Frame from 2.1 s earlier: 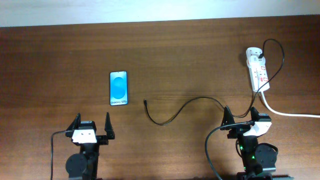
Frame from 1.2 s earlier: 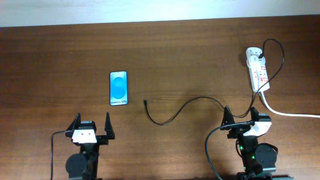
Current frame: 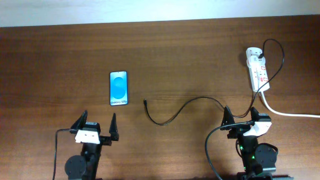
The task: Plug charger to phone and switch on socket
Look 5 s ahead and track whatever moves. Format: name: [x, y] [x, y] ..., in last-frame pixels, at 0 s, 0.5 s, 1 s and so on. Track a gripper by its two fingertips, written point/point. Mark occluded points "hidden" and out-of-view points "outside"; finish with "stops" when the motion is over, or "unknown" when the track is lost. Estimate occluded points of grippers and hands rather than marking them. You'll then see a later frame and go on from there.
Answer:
robot's left gripper: [86, 112]/[113, 114] [83, 95]/[111, 99] [104, 72]/[128, 75] [103, 59]/[127, 59] [107, 68]/[130, 67] [108, 82]/[129, 80] [107, 86]/[128, 86] [108, 89]/[128, 87] [109, 89]/[127, 88] [112, 87]/[128, 86] [113, 87]/[129, 86]

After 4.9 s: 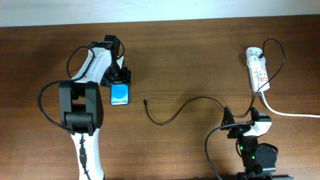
blue-screen smartphone: [119, 88] [122, 88] [125, 84] [132, 82] [139, 80] [145, 77] [150, 74] [154, 73] [155, 72] [151, 80] [135, 73]
robot's left gripper: [112, 87]/[129, 86] [115, 87]/[131, 86] [117, 80]/[133, 77] [124, 81]/[139, 75] [130, 83]/[143, 72] [140, 81]/[150, 68] [147, 79]/[154, 63] [151, 83]/[156, 64] [152, 82]/[156, 63] [146, 88]/[154, 71] [130, 80]/[141, 66]
robot's right gripper: [227, 107]/[251, 108] [227, 107]/[251, 108] [227, 107]/[251, 108] [227, 107]/[251, 108] [227, 107]/[251, 108] [227, 107]/[251, 108] [227, 107]/[251, 108] [227, 107]/[251, 108] [227, 107]/[251, 108] [219, 112]/[242, 109] [211, 96]/[233, 92]

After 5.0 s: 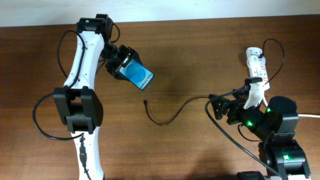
blue-screen smartphone: [135, 73] [148, 67] [164, 65] [170, 66] [177, 67] [197, 66] [238, 67] [204, 57] [190, 53] [197, 51] [198, 42]
robot's left gripper: [130, 80]/[141, 66] [139, 66]/[151, 51] [158, 72]/[168, 56] [168, 75]/[178, 58] [170, 74]/[181, 57] [169, 68]/[186, 48] [157, 46]/[170, 36] [167, 40]/[178, 35] [176, 50]/[178, 42] [193, 38]/[198, 29] [202, 38]/[203, 37]
robot's right gripper: [211, 96]/[233, 92] [198, 79]/[212, 72] [177, 70]/[189, 75] [178, 67]/[186, 71] [179, 69]/[179, 70] [196, 67]/[196, 67] [238, 72]/[238, 72] [205, 59]/[205, 59] [189, 55]/[189, 56] [195, 49]/[195, 50] [195, 44]/[195, 44]

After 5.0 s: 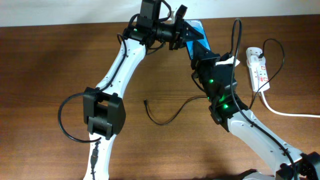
blue-screen smartphone: [198, 42] [165, 34] [135, 28] [116, 26] [109, 26] [109, 26] [109, 26] [122, 27] [150, 33] [172, 40] [172, 40]
black charger cable: [221, 103] [221, 103] [221, 103] [221, 103] [221, 103] [222, 103] [223, 103] [227, 99] [228, 99] stops
robot's left gripper: [202, 38]/[203, 37] [195, 33]/[195, 33] [143, 25]/[143, 25] [114, 21]/[114, 21] [114, 21]/[114, 21] [114, 21]/[114, 21] [114, 21]/[114, 21] [124, 22]/[124, 22] [162, 31]/[162, 31] [178, 38]/[178, 38] [178, 38]/[178, 38]
robot's right gripper: [195, 44]/[195, 44] [196, 40]/[193, 49] [177, 75]/[188, 81] [145, 95]/[166, 94] [144, 106]/[150, 104] [144, 106]/[148, 105] [151, 109]/[151, 109] [171, 88]/[172, 88] [172, 86]/[172, 86] [174, 77]/[174, 77] [173, 75]/[174, 75]

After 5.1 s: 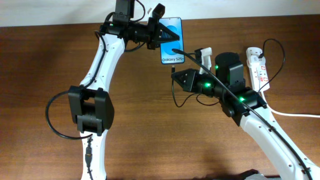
blue-screen smartphone: [172, 40] [172, 40] [171, 40] [171, 40] [173, 41] [173, 41] [172, 41] [172, 42] [171, 45] [168, 52] [156, 67]
black charger cable: [227, 96] [227, 96] [227, 96] [227, 96] [227, 96] [227, 96] [228, 96] [228, 96] [227, 96] [226, 98] [223, 101]
robot's left gripper: [178, 38]/[178, 38] [178, 38]/[178, 38] [178, 38]/[178, 38] [178, 38]/[178, 38] [180, 39]/[180, 38] [180, 39]/[180, 38] [180, 39]/[180, 39] [179, 40]/[179, 39] [179, 40]/[179, 40] [174, 49]/[174, 49] [160, 68]/[160, 68]
robot's right gripper: [173, 76]/[173, 76] [172, 78]/[172, 78] [172, 76]/[173, 76] [173, 74]/[173, 74] [174, 74]/[174, 74] [174, 74]/[174, 74] [176, 73]/[176, 73] [175, 73]/[175, 73] [173, 70]/[183, 70] [184, 70]/[200, 73] [189, 83]/[208, 87]

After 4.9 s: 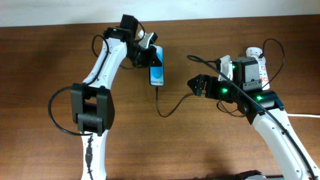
blue-screen smartphone: [156, 66] [155, 75] stops
robot's left gripper: [160, 65]/[161, 65] [159, 74]/[159, 74] [158, 77]/[160, 76] [149, 77]/[162, 75] [119, 48]/[141, 48] [100, 37]/[127, 39] stops
robot's right gripper: [189, 83]/[208, 86] [189, 84]/[208, 88] [190, 84]/[209, 88] [190, 84]/[209, 88] [198, 86]/[219, 90] [297, 68]/outside outside [280, 61]/[293, 76] [265, 68]/[281, 82] [265, 67]/[281, 81] [261, 69]/[278, 82]

